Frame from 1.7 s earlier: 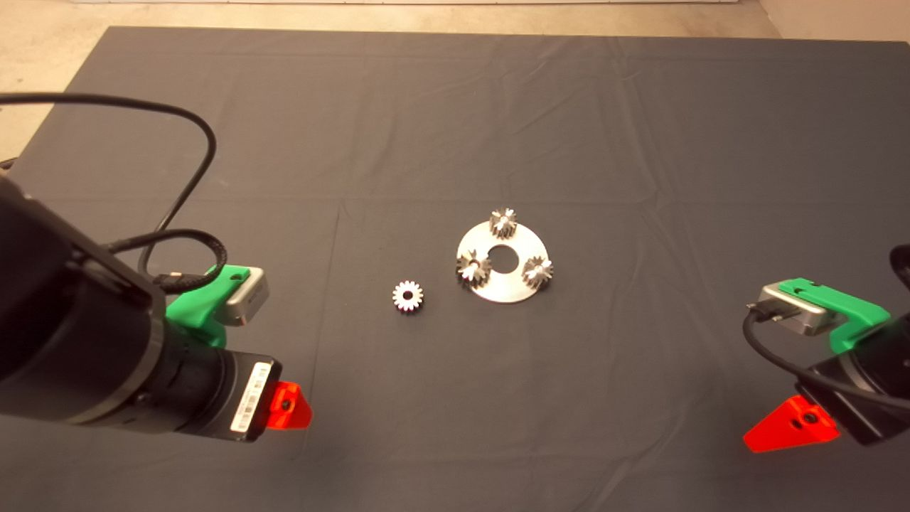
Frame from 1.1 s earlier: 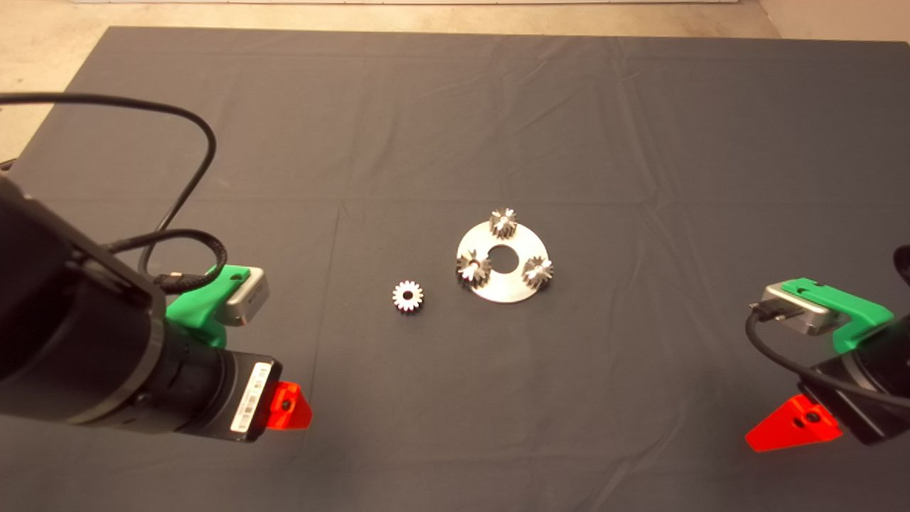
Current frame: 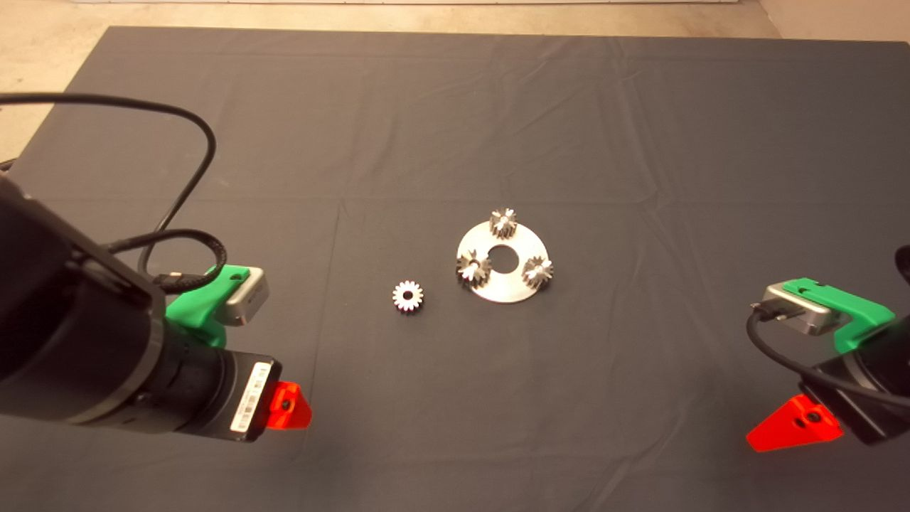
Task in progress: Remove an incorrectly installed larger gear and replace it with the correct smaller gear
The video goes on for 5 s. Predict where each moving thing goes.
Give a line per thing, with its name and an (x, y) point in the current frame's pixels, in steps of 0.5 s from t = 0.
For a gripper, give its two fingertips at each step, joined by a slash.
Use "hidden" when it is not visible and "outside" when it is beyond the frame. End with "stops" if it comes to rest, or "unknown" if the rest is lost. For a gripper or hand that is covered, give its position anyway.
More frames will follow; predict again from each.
robot's right gripper: (765, 447)/(833, 419) (764, 447)/(832, 419) (673, 395)/(733, 356) (550, 302)/(604, 269) (518, 284)/(572, 252) (478, 280)/(531, 247) (466, 290)/(516, 257) (461, 295)/(511, 263) (444, 302)/(493, 268) (451, 295)/(500, 262) (454, 283)/(503, 253)

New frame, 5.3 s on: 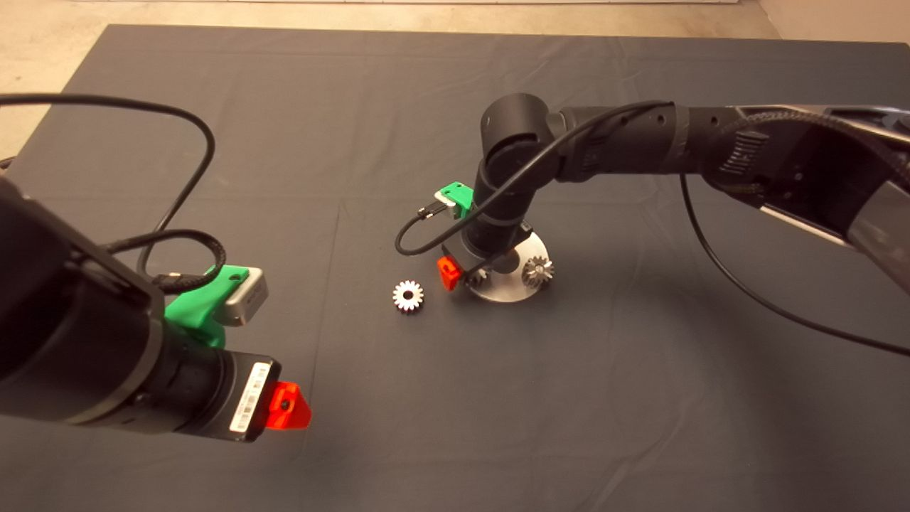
robot's right gripper: (453, 288)/(502, 258) (454, 293)/(500, 265) (457, 284)/(498, 258) (456, 282)/(492, 258) (457, 284)/(490, 263) (460, 282)/(488, 264) (461, 281)/(485, 266) (461, 281)/(485, 266) (462, 282)/(484, 266) (461, 279)/(484, 264) (461, 267)/(485, 252)

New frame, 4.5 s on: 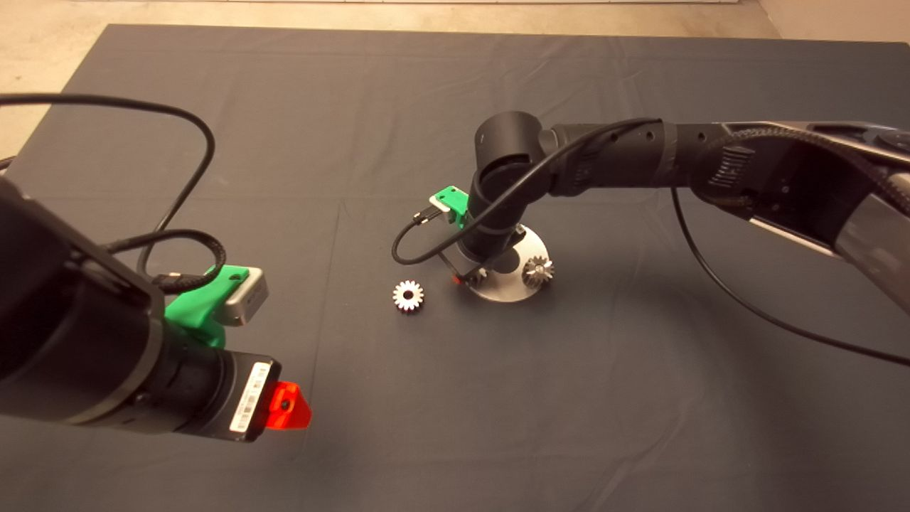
large steel gear: (473, 269) (473, 257) (530, 247) (591, 238) (644, 234) (646, 261) (648, 287) stops
robot's left gripper: (197, 410)/(298, 419) (197, 410)/(298, 419) (197, 411)/(298, 419) (196, 411)/(298, 419) (197, 411)/(298, 419) (197, 411)/(298, 419) (197, 411)/(298, 419) (196, 411)/(298, 419) (196, 411)/(298, 419) (196, 411)/(298, 419) (205, 381)/(301, 394)
robot's right gripper: (461, 278)/(484, 263) (461, 266)/(485, 251) (479, 232)/(503, 217) (572, 227)/(597, 215) (640, 244)/(666, 234) (641, 278)/(666, 267) (638, 292)/(663, 282) (638, 293)/(662, 283) (636, 294)/(663, 283) (634, 293)/(665, 279) (734, 293)/(776, 276)

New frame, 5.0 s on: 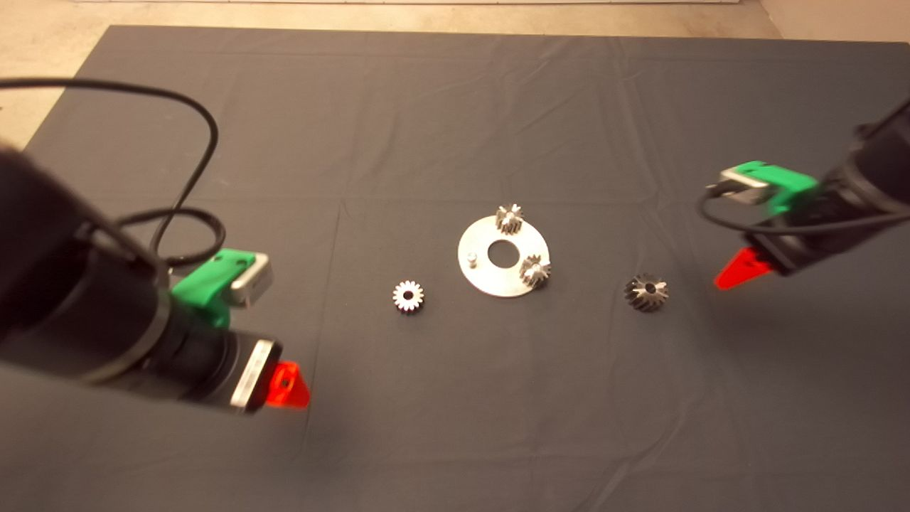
robot's left gripper: (205, 381)/(301, 394) (319, 295)/(403, 310) (372, 261)/(453, 272) (372, 267)/(452, 270) (381, 280)/(455, 283) (384, 287)/(456, 289) (383, 290)/(451, 292) (378, 289)/(443, 291) (375, 298)/(439, 299) (376, 295)/(434, 296) (377, 293)/(431, 294)
robot's right gripper: (734, 293)/(776, 276) (810, 369)/(863, 347) (819, 365)/(880, 340) (820, 358)/(886, 330) (821, 357)/(886, 330) (821, 357)/(886, 330) (822, 365)/(887, 335) stops

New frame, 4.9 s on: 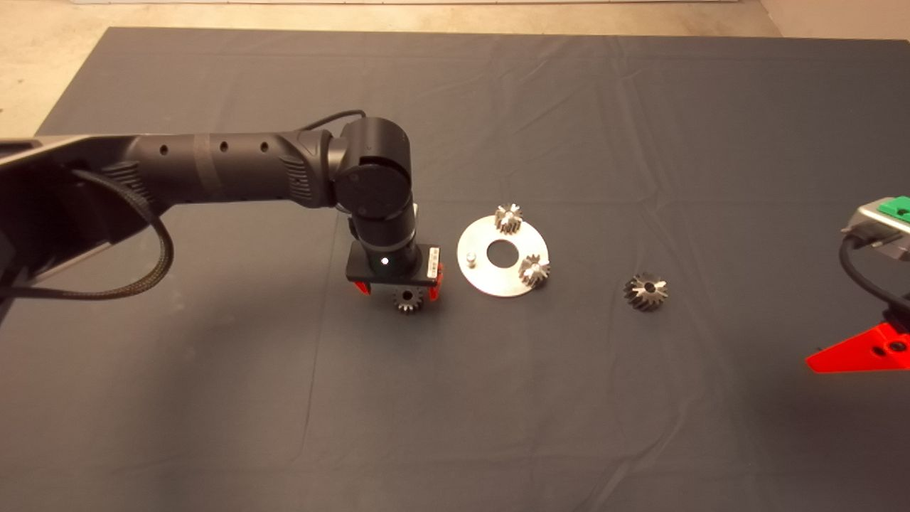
robot's left gripper: (377, 293)/(431, 294) (380, 295)/(428, 296) (381, 297)/(428, 298) (381, 300)/(429, 301) (387, 300)/(435, 300) (393, 299)/(437, 299) stops

